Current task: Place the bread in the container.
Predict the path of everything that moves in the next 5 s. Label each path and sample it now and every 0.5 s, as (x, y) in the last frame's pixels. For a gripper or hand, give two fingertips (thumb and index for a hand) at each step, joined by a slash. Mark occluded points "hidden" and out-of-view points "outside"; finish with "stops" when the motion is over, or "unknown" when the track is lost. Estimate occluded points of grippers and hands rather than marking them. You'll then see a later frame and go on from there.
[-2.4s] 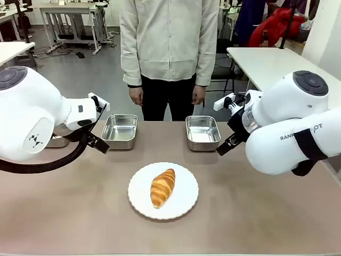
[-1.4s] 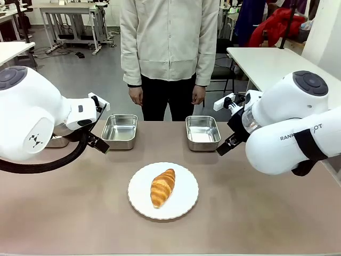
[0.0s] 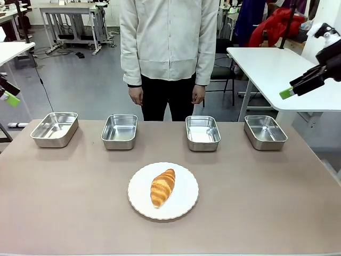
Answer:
robot's left gripper: (19, 107)/(20, 96) (13, 97)/(15, 87) outside/(3, 71) (5, 78)/(9, 72) stops
robot's right gripper: (291, 86)/(281, 95) (299, 78)/(290, 86) (318, 65)/(314, 71) (318, 66)/(316, 71) stops

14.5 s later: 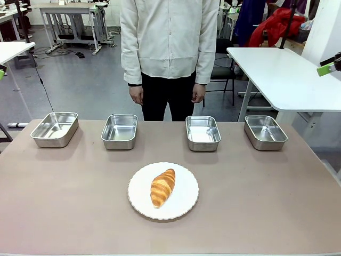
hand on the left: (142, 102)/(142, 105) (141, 102)/(141, 105) (142, 102)/(142, 105) (142, 103)/(142, 105) (143, 103)/(143, 105) (144, 101)/(144, 104) (147, 99)/(147, 102) (154, 98)/(154, 102) (160, 99)/(160, 103) (158, 98)/(158, 101) (148, 99)/(148, 103)
hand on the right: (193, 99)/(192, 102) (193, 99)/(192, 102) (193, 100)/(192, 102) (194, 100)/(193, 102) (194, 100)/(193, 102) (195, 102)/(195, 106) (196, 105)/(199, 113) (197, 106)/(199, 116) (198, 106)/(199, 116) (197, 107)/(199, 116) (195, 107)/(199, 116)
robot's right gripper: (320, 67)/(317, 72) (320, 67)/(317, 72) (320, 67)/(317, 72) (320, 67)/(317, 72) (320, 67)/(317, 72) (320, 67)/(317, 72) (320, 67)/(317, 72) (320, 67)/(317, 72) (320, 67)/(317, 72) (320, 67)/(317, 72) (296, 60)/(290, 63)

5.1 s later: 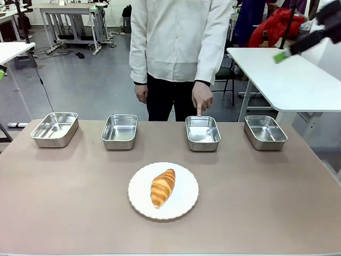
hand on the left: (145, 100)/(145, 103) (139, 99)/(138, 103) (139, 99)/(139, 102) stops
robot's right gripper: (281, 57)/(273, 60) (216, 77)/(197, 79) (195, 133)/(169, 133) (195, 129)/(169, 129) (190, 134)/(163, 134) (179, 159)/(151, 154) (176, 174)/(149, 168) (174, 187)/(148, 180) (174, 193)/(149, 186) (167, 195)/(155, 191) (169, 194)/(154, 190)

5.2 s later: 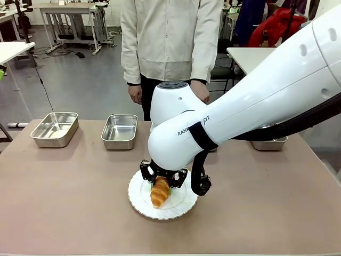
croissant: (161, 188) (175, 166) (186, 150) (197, 135) (205, 124) (202, 130) (201, 135) stops
hand on the right: (193, 105)/(199, 115) outside outside outside (191, 103)/(199, 115) (191, 103)/(199, 115) (191, 103)/(199, 115) (191, 103)/(199, 115) (191, 102)/(196, 111) (191, 101)/(194, 107) (190, 100)/(191, 102)
robot's right gripper: (169, 194)/(154, 190) (182, 172)/(166, 169) (207, 130)/(191, 129) (217, 118)/(203, 118) (209, 126)/(196, 125) (213, 123)/(193, 122) (213, 121)/(192, 120) (212, 121)/(191, 121) (214, 119)/(192, 119) (226, 116)/(203, 119) (236, 133)/(211, 136)

